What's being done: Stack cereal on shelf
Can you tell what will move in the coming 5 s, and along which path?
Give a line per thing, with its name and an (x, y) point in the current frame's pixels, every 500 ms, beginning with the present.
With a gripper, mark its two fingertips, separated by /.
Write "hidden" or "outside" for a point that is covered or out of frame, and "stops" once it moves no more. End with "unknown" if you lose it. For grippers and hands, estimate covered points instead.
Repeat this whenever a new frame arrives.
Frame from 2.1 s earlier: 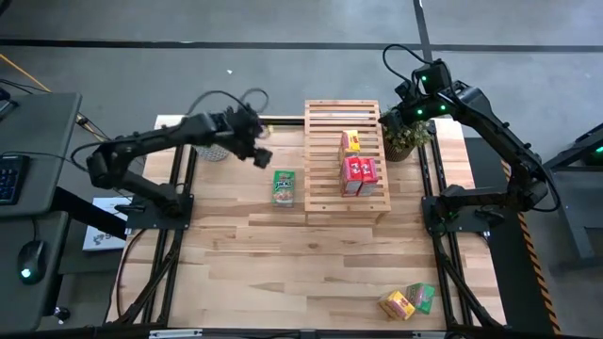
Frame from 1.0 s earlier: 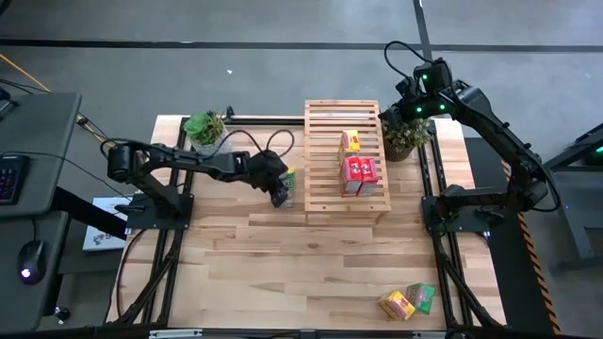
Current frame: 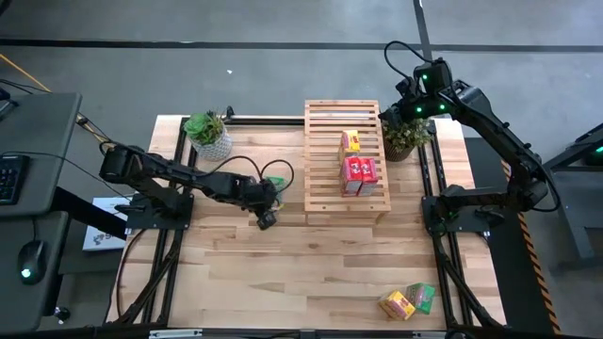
green cereal box: (271, 193) (247, 183) (242, 185) (243, 186) (255, 174) (259, 168) stops
robot's left gripper: (266, 208)/(266, 208) (239, 191)/(239, 191) (235, 192)/(235, 192) (224, 203)/(224, 203) (247, 189)/(247, 189) (250, 179)/(250, 179) (252, 179)/(252, 179) (252, 171)/(252, 171) (253, 173)/(253, 173) stops

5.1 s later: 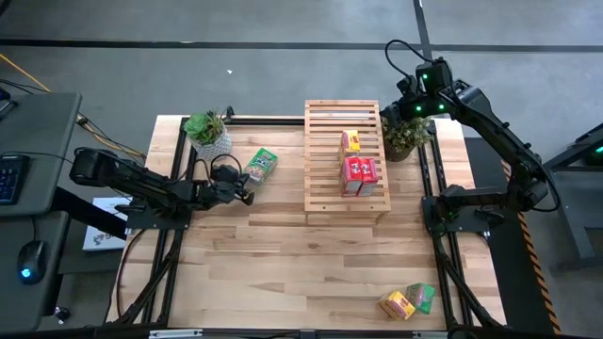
green cereal box: (260, 167) (260, 167) (259, 169) (258, 172) (258, 174) (257, 174) (255, 186) (266, 184) stops
robot's left gripper: (250, 176)/(250, 176) (252, 169)/(252, 169) (255, 176)/(255, 176) (253, 182)/(253, 182) (253, 182)/(253, 182) (248, 184)/(248, 184) (246, 196)/(246, 196) (247, 196)/(247, 196) (248, 196)/(248, 196) (252, 193)/(252, 193) (263, 152)/(263, 152)

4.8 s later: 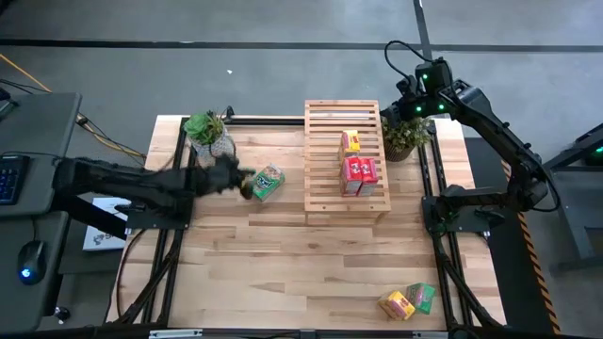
robot's left gripper: (255, 171)/(255, 171) (279, 155)/(279, 155) (288, 169)/(288, 169) (288, 173)/(288, 173) (267, 204)/(267, 204) (244, 209)/(244, 209) (243, 200)/(243, 200) (242, 162)/(242, 162) (241, 154)/(241, 154) (254, 144)/(254, 144) (283, 152)/(283, 152)
robot's right gripper: (380, 113)/(380, 113) (380, 110)/(380, 110) (380, 110)/(380, 110) (380, 110)/(380, 110) (380, 110)/(380, 110) (380, 110)/(380, 110) (380, 110)/(380, 110) (380, 108)/(380, 108) (380, 108)/(380, 108) (392, 95)/(392, 95) (395, 93)/(395, 93)

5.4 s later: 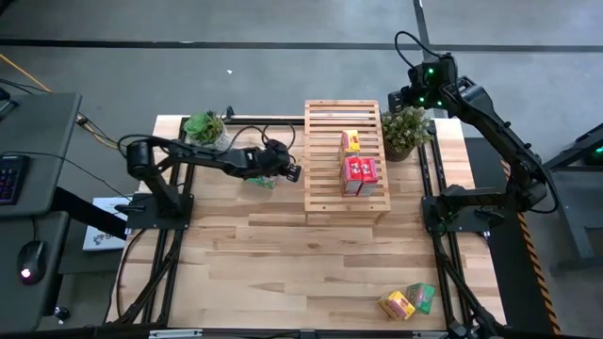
green cereal box: (260, 174) (258, 176) (252, 185) (239, 195) (238, 194) (239, 194) (240, 191) (241, 190) (248, 187) (253, 185) (253, 184)
robot's left gripper: (289, 163)/(289, 163) (280, 164)/(280, 164) (277, 186)/(277, 186) (260, 213)/(260, 213) (212, 208)/(212, 208) (227, 187)/(227, 187) (236, 171)/(236, 171) (223, 191)/(223, 191) (245, 168)/(245, 168) (258, 153)/(258, 153) (238, 203)/(238, 203)

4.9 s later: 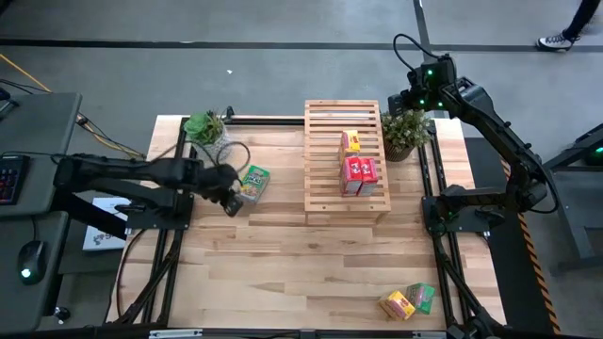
green cereal box: (253, 185) (255, 184) (271, 168) (274, 165) (274, 165) (273, 165) (270, 165) (265, 165) (264, 166) (266, 162) (269, 159)
robot's left gripper: (238, 199)/(238, 199) (246, 204)/(246, 204) (260, 177)/(260, 177) (265, 173)/(265, 173) (264, 169)/(264, 169) (266, 174)/(266, 174) (262, 174)/(262, 174) (255, 179)/(255, 179) (254, 179)/(254, 179) (252, 171)/(252, 171) (254, 155)/(254, 155)

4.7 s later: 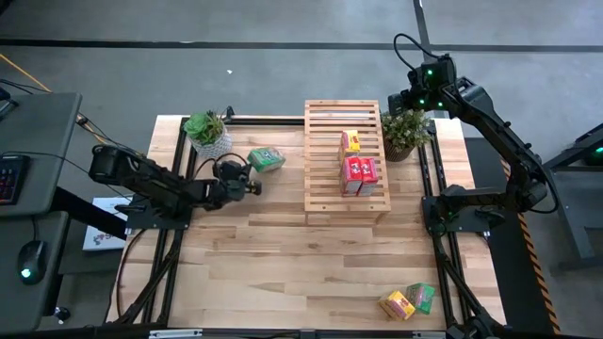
robot's left gripper: (252, 165)/(252, 165) (256, 153)/(256, 153) (273, 152)/(273, 152) (292, 153)/(292, 153) (281, 169)/(281, 169) (278, 155)/(278, 155) (278, 173)/(278, 173) (284, 163)/(284, 163) (279, 160)/(279, 160) (272, 181)/(272, 181) (280, 160)/(280, 160)

